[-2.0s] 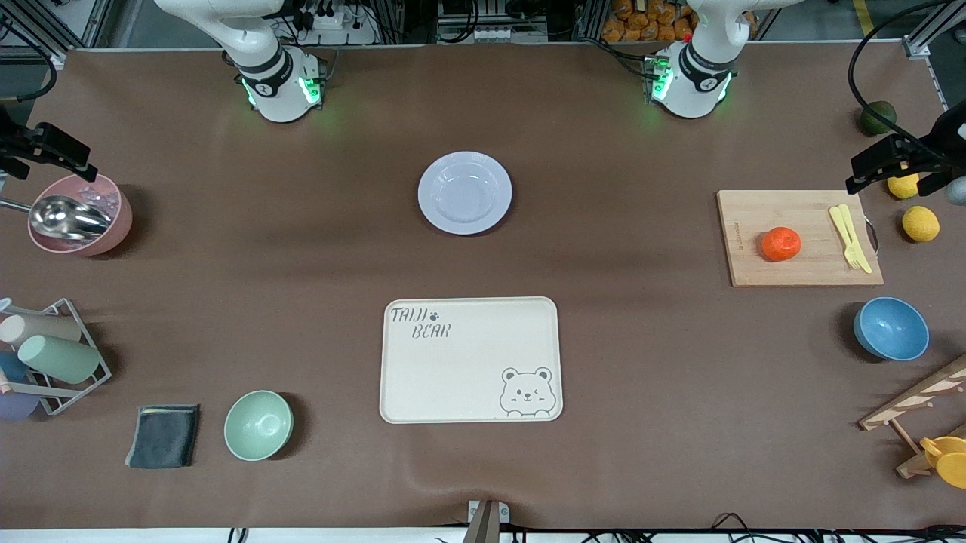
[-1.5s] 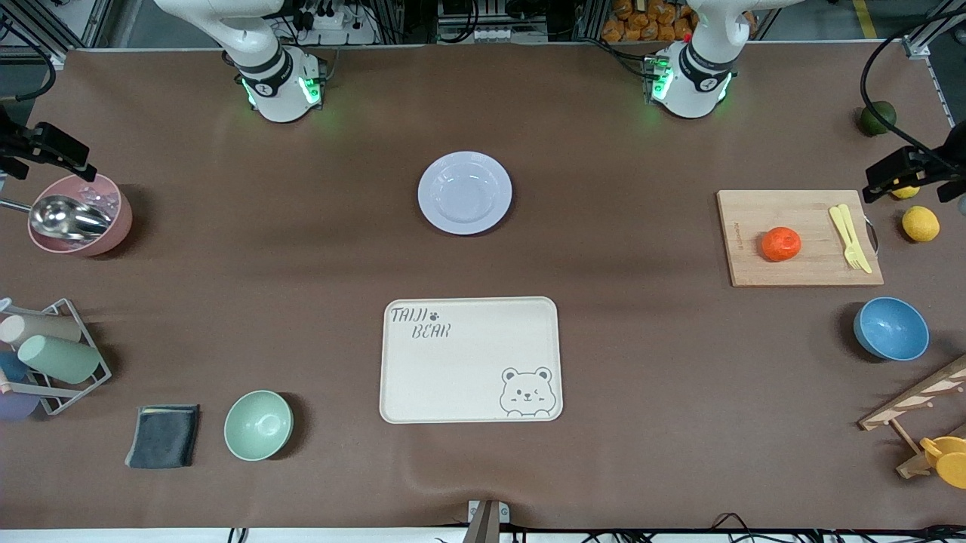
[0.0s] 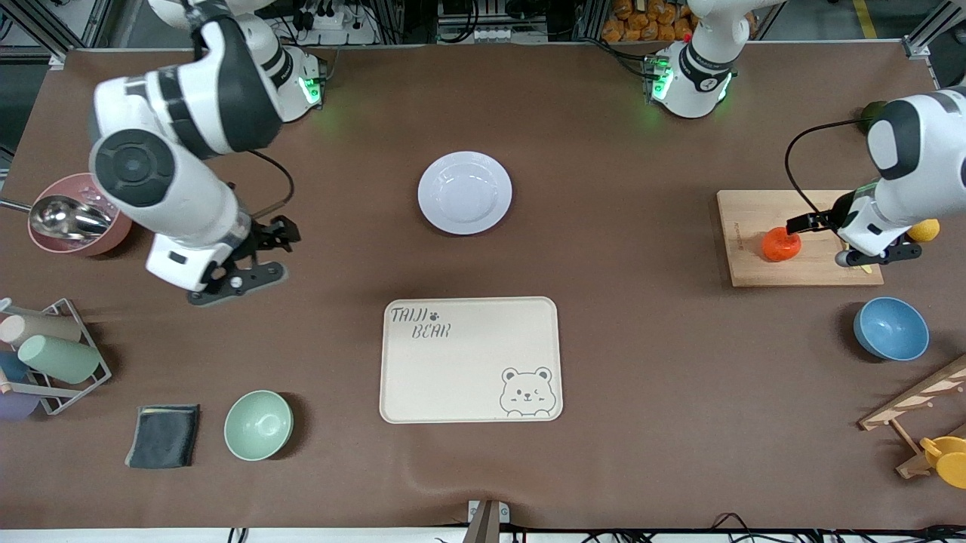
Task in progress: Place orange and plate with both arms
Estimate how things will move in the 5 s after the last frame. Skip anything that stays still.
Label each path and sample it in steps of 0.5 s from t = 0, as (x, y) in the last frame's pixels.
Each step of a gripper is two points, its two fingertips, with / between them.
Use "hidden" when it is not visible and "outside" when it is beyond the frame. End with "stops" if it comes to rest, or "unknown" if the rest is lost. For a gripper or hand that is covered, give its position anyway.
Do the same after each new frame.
orange: (780, 244) (780, 244) (780, 244) (780, 244) (780, 245) (778, 246) (748, 247) (638, 235) hidden hidden hidden
robot's left gripper: (791, 231)/(833, 225) (775, 228)/(814, 222) (769, 236)/(806, 231) (762, 241)/(799, 235) (761, 246)/(798, 241) (762, 248)/(790, 244) (734, 249)/(765, 245) (628, 242)/(659, 229) (509, 214)/(536, 198) (462, 204)/(486, 187) (455, 201)/(477, 184)
robot's right gripper: (231, 264)/(284, 247) (259, 275)/(311, 254) (250, 275)/(297, 261) (250, 279)/(294, 266) (249, 281)/(288, 269) (250, 280)/(290, 268) (251, 280)/(290, 268) (264, 278)/(301, 266) (268, 282)/(301, 270) (277, 270)/(308, 258) (297, 256)/(325, 246)

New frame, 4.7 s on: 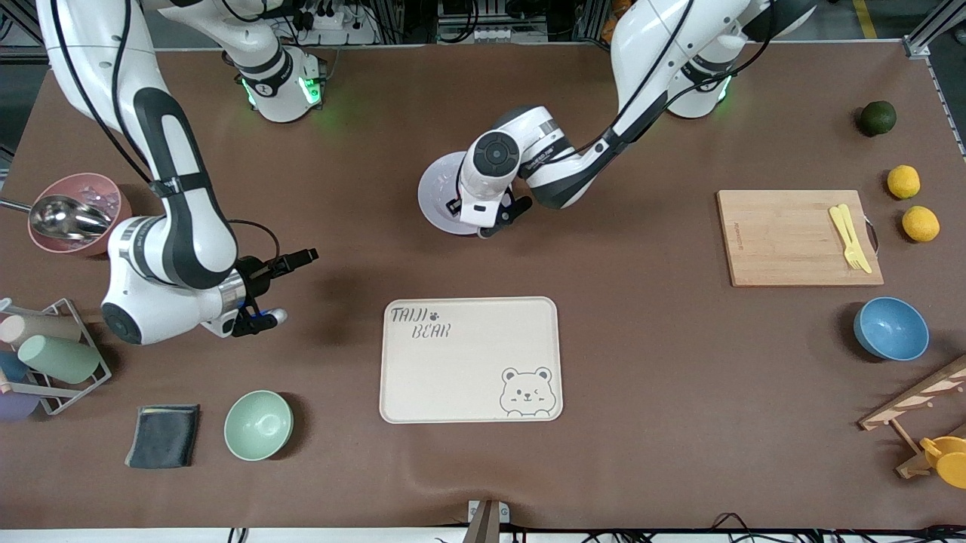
orange: hidden hidden (459, 199) (459, 199) (459, 199) (459, 199) (459, 199) (456, 201) (445, 213) (435, 241) (442, 285)
white plate: (465, 193) (465, 193) (465, 193) (465, 193) (465, 193) (465, 193) (465, 193) (462, 195) (452, 207) (443, 235) (451, 280)
robot's left gripper: (459, 206)/(482, 189) (451, 200)/(473, 183) (445, 215)/(472, 191) (507, 219)/(538, 187) (674, 267)/(715, 238) (790, 248)/(844, 233) (846, 220)/(907, 210) (851, 206)/(913, 196) (849, 192)/(912, 183) (846, 190)/(909, 181) (842, 186)/(903, 177)
robot's right gripper: (285, 263)/(315, 253) (307, 250)/(334, 240) (328, 235)/(355, 226) (373, 213)/(399, 203) (394, 207)/(416, 196) (413, 200)/(434, 187) (424, 198)/(438, 188) (433, 192)/(435, 191) (417, 203)/(418, 202) (408, 230)/(409, 228) (415, 264)/(416, 264)

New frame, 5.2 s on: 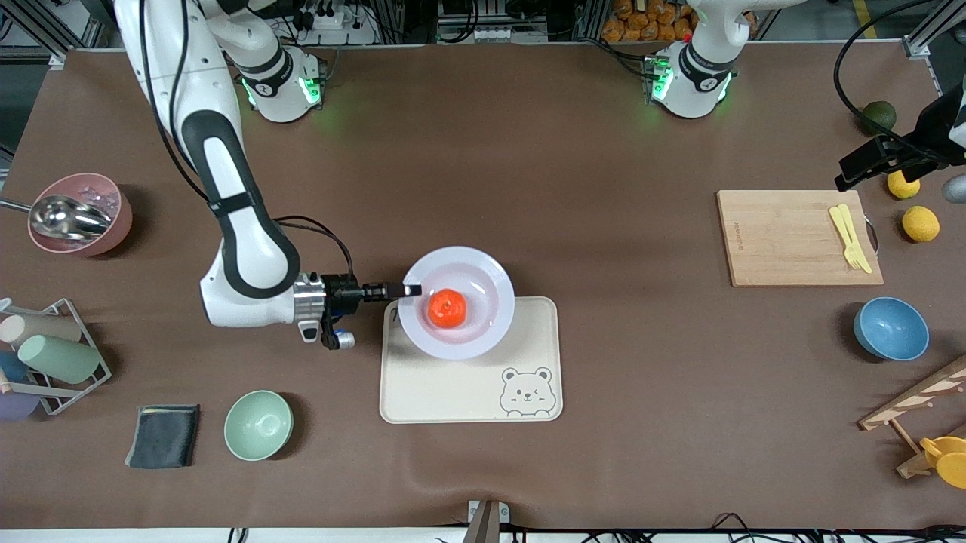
orange: (447, 308) (453, 341) (469, 352) (468, 356) stops
white plate: (456, 303) (462, 336) (480, 349) (478, 353) stops
robot's right gripper: (420, 288)/(422, 288) (428, 321)/(430, 321) (448, 329)/(450, 329) (447, 334)/(449, 334) (445, 336)/(446, 336) (436, 339)/(449, 340) (401, 348)/(422, 346) (345, 339)/(368, 330) (273, 301)/(303, 281) (173, 244)/(219, 226) (104, 202)/(163, 197)

